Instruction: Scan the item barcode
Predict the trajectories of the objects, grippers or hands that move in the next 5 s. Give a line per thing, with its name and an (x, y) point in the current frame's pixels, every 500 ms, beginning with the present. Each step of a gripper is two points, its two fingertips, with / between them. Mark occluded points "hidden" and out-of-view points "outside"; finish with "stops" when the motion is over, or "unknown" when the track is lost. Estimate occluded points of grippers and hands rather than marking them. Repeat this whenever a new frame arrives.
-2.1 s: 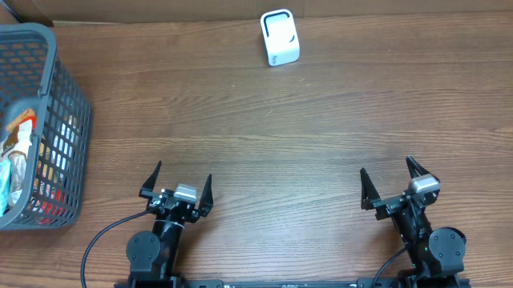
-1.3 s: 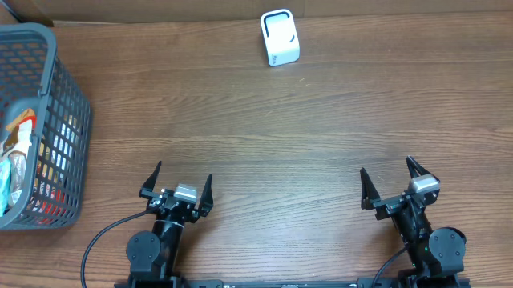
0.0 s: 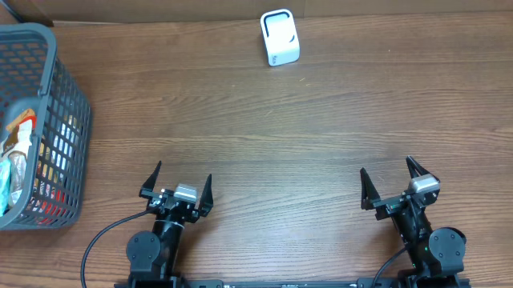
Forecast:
robot's left gripper: (161, 164)/(204, 176) (161, 164)/(204, 176) (161, 164)/(204, 174) (129, 153)/(183, 158) (106, 73)/(168, 79) outside/(13, 62) outside outside/(4, 134) outside/(30, 151) (2, 184)/(37, 162) (11, 187)/(31, 175)

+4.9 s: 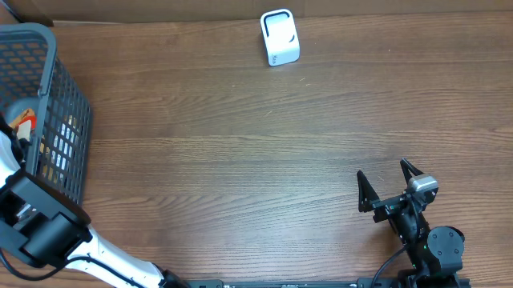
white plastic pouch: hidden hidden hidden hidden hidden (34, 146) hidden (34, 146) (34, 146) (36, 140) (39, 135)
robot's left gripper: (3, 188)/(32, 170) (20, 185)/(20, 184) outside outside outside (106, 51)/(130, 48) outside/(5, 71) outside outside/(12, 149) (11, 168)/(35, 140) (23, 149)/(49, 124)

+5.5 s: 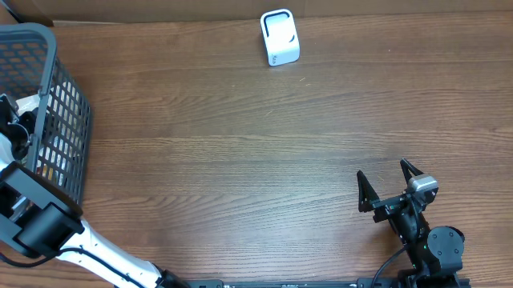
white plastic pouch: (42, 130) (42, 131) (33, 118) (5, 83) (95, 79) (207, 95) (281, 150) (290, 162) stops
robot's left gripper: (34, 140)/(55, 121) (51, 136)/(51, 136) (21, 119)/(21, 119) outside (15, 53)/(15, 52) (202, 95)/(202, 95) (275, 144)/(282, 147) (252, 103)/(288, 109) (21, 85)/(56, 51) outside outside/(9, 135)

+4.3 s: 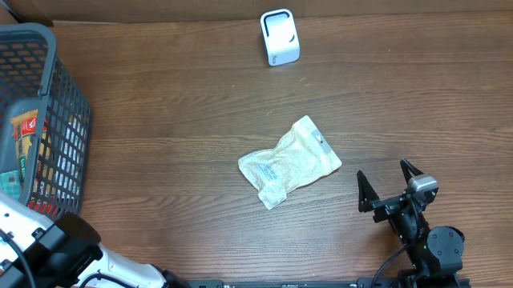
orange spaghetti pack: (38, 166) (38, 166) (38, 166) (38, 166) (36, 165) (24, 151) (6, 128) (69, 81) (157, 96) (217, 142) (229, 157)
robot's left gripper: outside outside/(3, 133) outside/(24, 142) (16, 176)/(51, 153) (30, 168)/(46, 159) (35, 163)/(37, 163) outside outside (163, 79)/(165, 79) (220, 144)/(225, 143) (202, 125)/(235, 119)

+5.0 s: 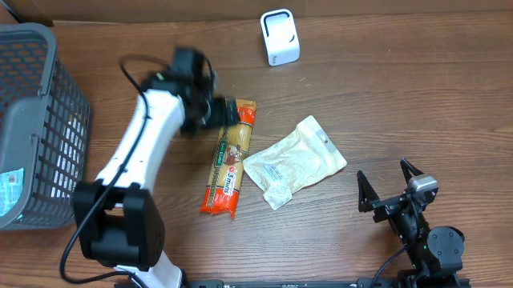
white tube with gold cap: (68, 158) (68, 158) (68, 158) (68, 158) (68, 158) (67, 157) (63, 155) (47, 147) (25, 136) (14, 118) (43, 100)
gray plastic basket: (32, 126) (32, 126) (32, 126) (32, 126) (32, 126) (33, 126) (34, 126) (35, 123) (35, 118) stops
robot's left gripper: (202, 125)/(235, 119) (62, 50)/(110, 27) outside outside/(19, 123) (35, 160)/(54, 135) (52, 144)/(77, 125) (54, 157)/(80, 140) (62, 150)/(63, 149) (22, 121)/(22, 121) outside outside

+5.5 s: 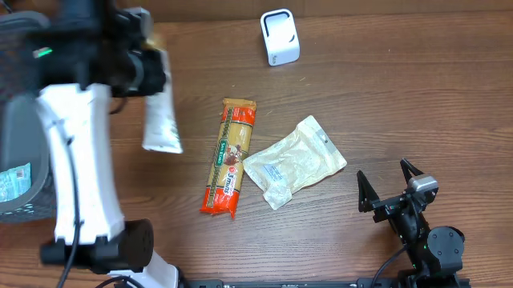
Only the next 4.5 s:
white tube with gold cap: (160, 96) (195, 141) (198, 163) stops
robot's left gripper: (160, 82)/(161, 82) (199, 141)/(199, 141) (186, 153)/(221, 150) (94, 56)/(145, 44) outside outside/(13, 155) outside/(38, 175) outside/(36, 184) (18, 198)/(18, 198) (26, 178)/(26, 178)

